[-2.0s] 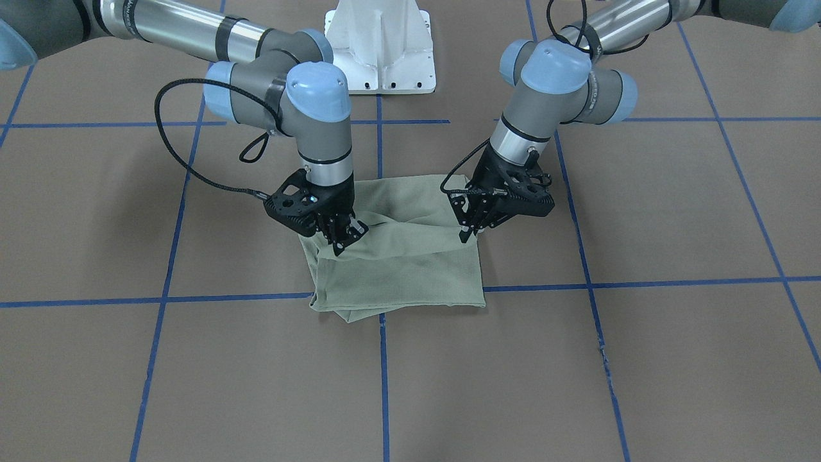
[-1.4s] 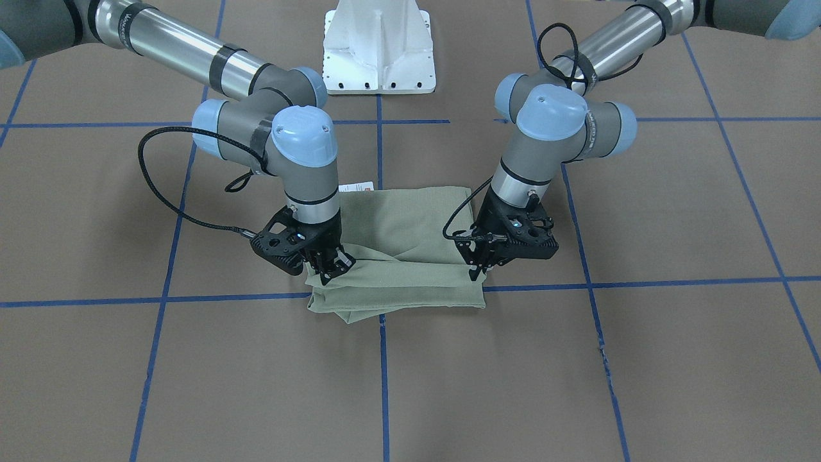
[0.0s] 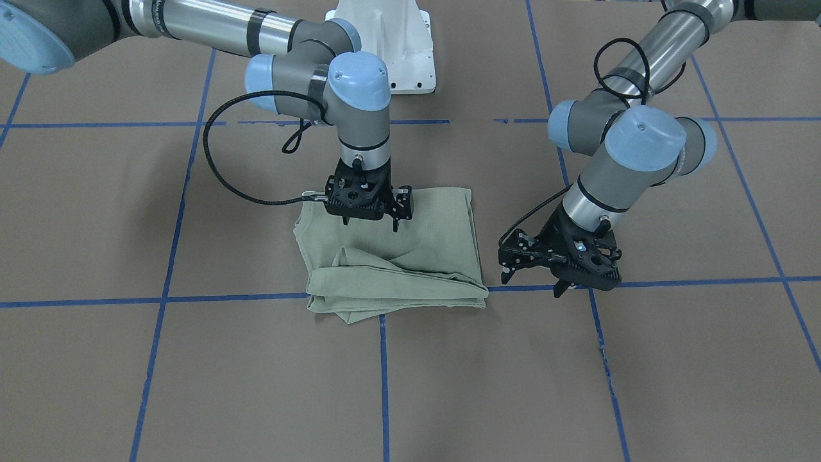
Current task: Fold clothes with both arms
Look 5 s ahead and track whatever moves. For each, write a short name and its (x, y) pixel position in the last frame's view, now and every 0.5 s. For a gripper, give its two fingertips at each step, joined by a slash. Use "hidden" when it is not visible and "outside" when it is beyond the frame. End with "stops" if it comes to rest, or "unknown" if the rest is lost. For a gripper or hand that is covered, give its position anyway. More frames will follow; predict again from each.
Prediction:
robot's left gripper: (552, 293)/(505, 281) (554, 293)/(506, 280) (552, 291)/(505, 278) (551, 289)/(503, 276) (551, 289)/(503, 276) (550, 289)/(502, 276) (551, 289)/(503, 276) (551, 289)/(503, 276) (551, 289)/(503, 276) (535, 289)/(489, 281) (484, 300)/(442, 304)
robot's right gripper: (394, 231)/(348, 224) (382, 246)/(337, 239) (350, 299)/(303, 288) (307, 360)/(254, 346) (338, 351)/(284, 339) (367, 310)/(316, 302) (361, 297)/(313, 290) (336, 299)/(288, 297) (296, 316)/(245, 320) (298, 330)/(242, 336) (288, 338)/(229, 343)

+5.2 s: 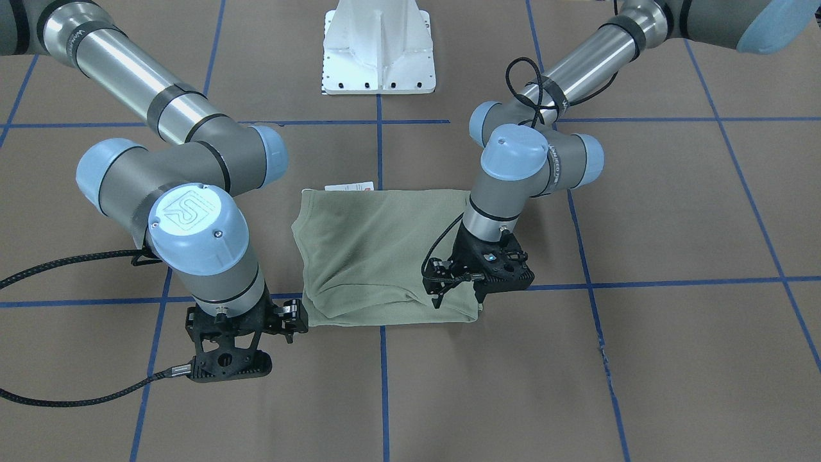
robot's left gripper: (477, 301)/(437, 305) (468, 304)/(438, 307) (460, 304)/(439, 307) (453, 307)/(453, 307) (462, 308)/(453, 309) (485, 306)/(442, 312) (483, 305)/(439, 316) (478, 315)/(436, 327) (477, 316)/(444, 325) (477, 314)/(447, 321) (470, 309)/(441, 315)

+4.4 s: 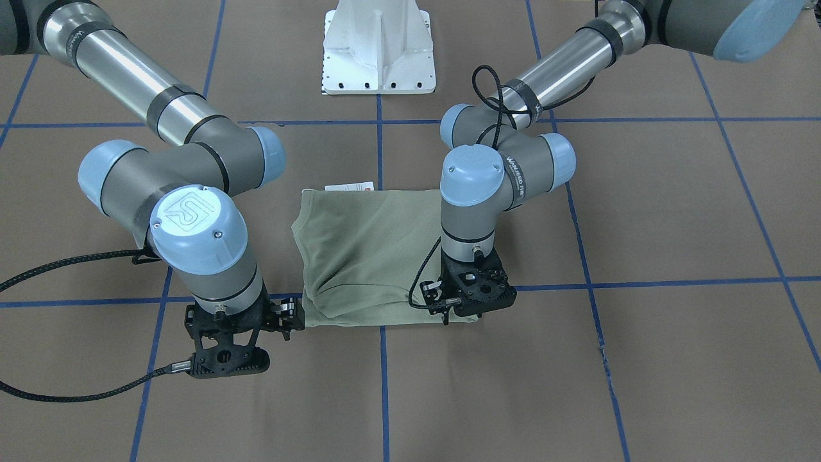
robot's left gripper: (477, 315)/(447, 321) (472, 311)/(443, 316) (463, 309)/(445, 313) (466, 307)/(465, 307) (477, 308)/(477, 308) (482, 312)/(482, 312) (518, 312)/(486, 312) (677, 307)/(617, 294) outside outside outside
robot's right gripper: (285, 335)/(227, 340) (284, 335)/(226, 340) (285, 335)/(227, 340) (285, 335)/(227, 340) (285, 334)/(226, 339) (283, 334)/(225, 339) (263, 341)/(203, 346) (133, 351)/(65, 362) outside outside outside

